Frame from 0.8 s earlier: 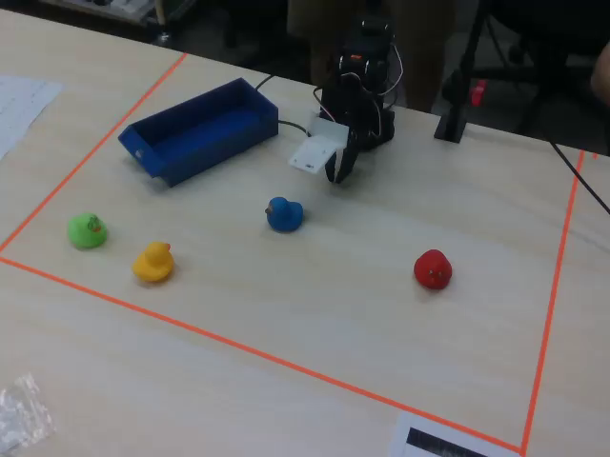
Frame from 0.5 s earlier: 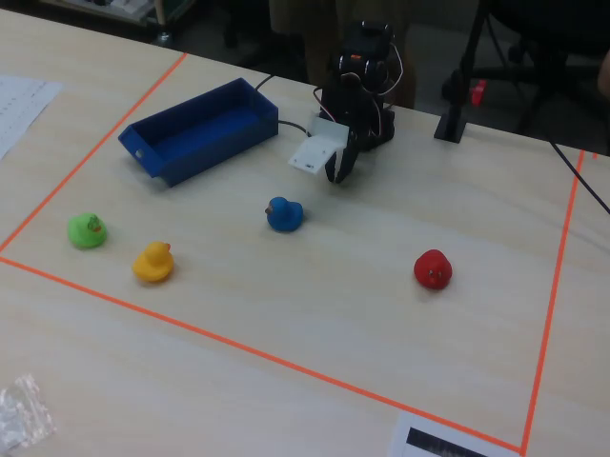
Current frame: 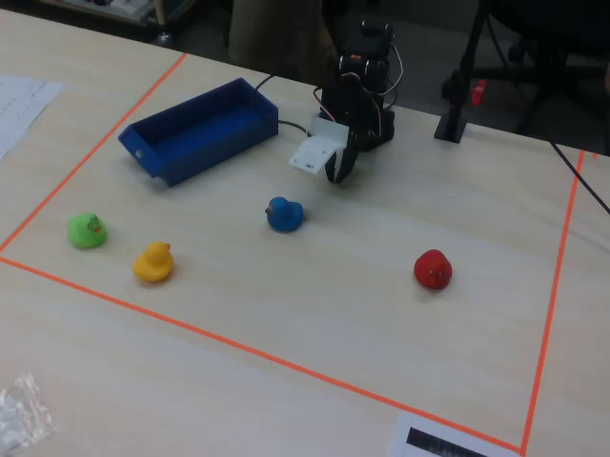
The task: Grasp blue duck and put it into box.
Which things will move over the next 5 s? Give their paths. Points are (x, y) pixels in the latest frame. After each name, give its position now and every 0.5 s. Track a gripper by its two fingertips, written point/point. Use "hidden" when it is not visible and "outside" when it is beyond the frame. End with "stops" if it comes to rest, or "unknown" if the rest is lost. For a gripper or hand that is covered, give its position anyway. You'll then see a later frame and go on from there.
blue rubber duck: (284, 214) (284, 214) (284, 214) (284, 214) (284, 214) (284, 214) (284, 214) (284, 214) (269, 205) (207, 154) (180, 118)
black robot gripper: (332, 181)/(337, 183) (332, 181)/(337, 183) (332, 181)/(337, 183) (332, 181)/(337, 183) (332, 181)/(337, 183) (303, 186)/(321, 194) (275, 192)/(305, 206) (259, 199)/(294, 216) (249, 197)/(272, 211) (195, 143)/(202, 156) (169, 108)/(174, 121)

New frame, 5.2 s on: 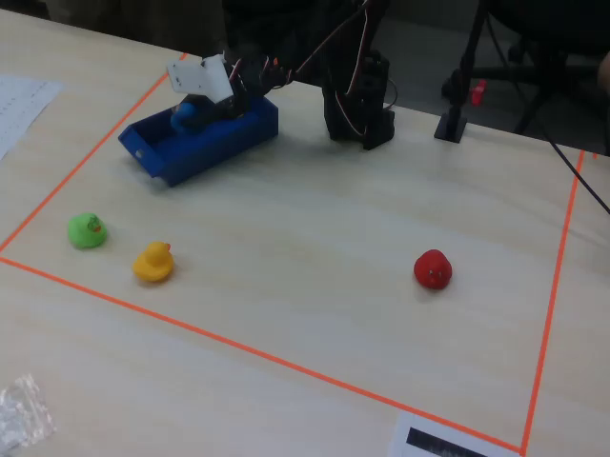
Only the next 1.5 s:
blue rubber duck: (188, 120) (179, 138) stops
black robot gripper: (176, 111)/(182, 124) (158, 98)/(180, 127) (275, 161)/(286, 170) (327, 183)/(333, 184)

